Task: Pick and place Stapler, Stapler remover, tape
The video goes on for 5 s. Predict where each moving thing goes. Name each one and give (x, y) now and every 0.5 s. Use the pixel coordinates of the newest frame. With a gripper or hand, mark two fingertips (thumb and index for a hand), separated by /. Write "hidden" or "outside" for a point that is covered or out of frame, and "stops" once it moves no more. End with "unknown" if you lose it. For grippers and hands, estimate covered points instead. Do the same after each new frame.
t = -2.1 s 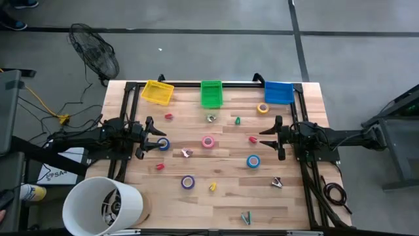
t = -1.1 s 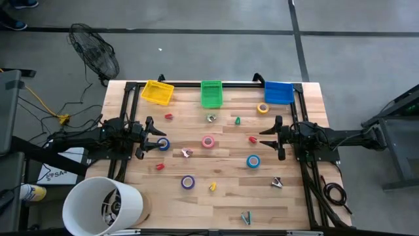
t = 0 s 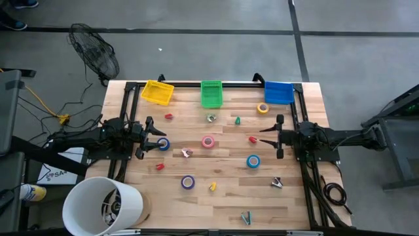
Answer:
robot's right gripper: (259, 140)/(259, 132) (259, 137)/(260, 129) (259, 130)/(261, 123) (259, 129)/(261, 123) (255, 135)/(258, 129) (256, 141)/(258, 135) (256, 143)/(258, 137) (257, 146)/(259, 139) (253, 144)/(257, 136) stops

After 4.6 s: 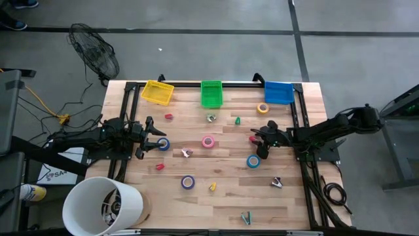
red staple remover: (253, 139) (248, 134) (244, 128) (234, 107) (222, 94) (216, 94) (215, 98) (214, 102) stops
human hand: outside outside outside outside (240, 229)/(242, 222) (239, 228)/(241, 220) (237, 227)/(239, 217) (236, 226)/(238, 214) (251, 235)/(264, 227) (257, 227)/(271, 226) (256, 232)/(266, 223)
robot's right gripper: (253, 142)/(256, 136) (253, 140)/(254, 137) (244, 133)/(245, 130) (236, 107)/(236, 104) (221, 96)/(221, 92) (214, 96)/(214, 93) (215, 99)/(214, 95) (217, 98)/(217, 92) (236, 99)/(237, 93) (249, 111)/(244, 106) (246, 116)/(240, 113)

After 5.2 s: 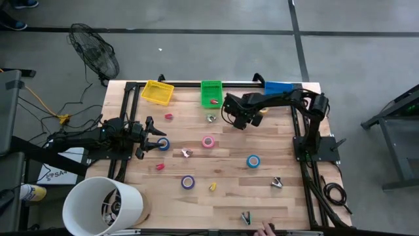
human hand: (255, 233)/(264, 222) (255, 234)/(261, 225) (255, 235)/(259, 227) (249, 233)/(255, 225) (233, 232)/(242, 227) outside outside outside outside outside outside
robot's right gripper: (243, 118)/(237, 116) (241, 122)/(236, 120) (240, 122)/(238, 121) (233, 115)/(231, 114) (213, 108)/(211, 107) (209, 87)/(210, 85) (210, 90)/(211, 88) (213, 93)/(214, 91) (213, 95)/(215, 91) (217, 94)/(219, 88) (229, 94)/(232, 87)

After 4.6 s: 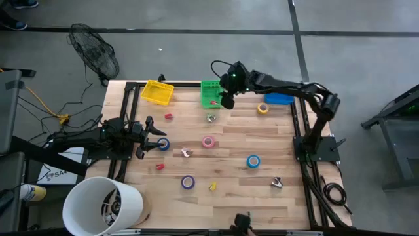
robot's right gripper: (219, 94)/(221, 87) (231, 96)/(234, 88) (244, 120)/(246, 113) (260, 148)/(264, 141) (281, 175)/(286, 165) (282, 190)/(287, 180) (281, 192)/(286, 182) (278, 189)/(283, 180) (280, 188)/(284, 178) (277, 184)/(281, 174) (276, 182)/(280, 174)

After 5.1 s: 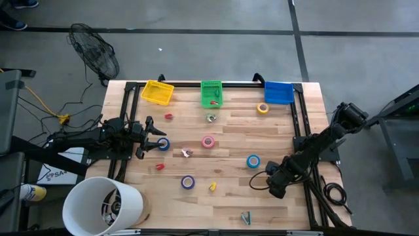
robot's right gripper: (276, 182)/(280, 174) (273, 180)/(275, 176) (274, 164)/(275, 160) (270, 124)/(272, 121) (275, 96)/(278, 95) (277, 92)/(280, 91) (278, 91)/(282, 90) (277, 93)/(282, 91) (275, 93)/(282, 91) (267, 99)/(273, 97) (263, 124)/(268, 120)

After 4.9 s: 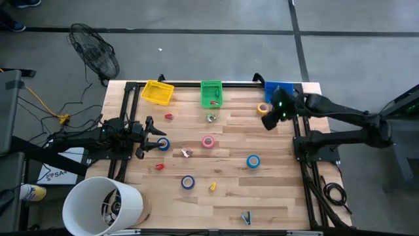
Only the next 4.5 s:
robot's right gripper: (265, 118)/(270, 115) (260, 153)/(266, 148) (264, 188)/(270, 183) (263, 210)/(269, 206) (257, 216)/(261, 211) (255, 216)/(259, 210) (258, 222)/(262, 215) (257, 222)/(261, 216) (253, 226)/(258, 217) (253, 221)/(259, 211)

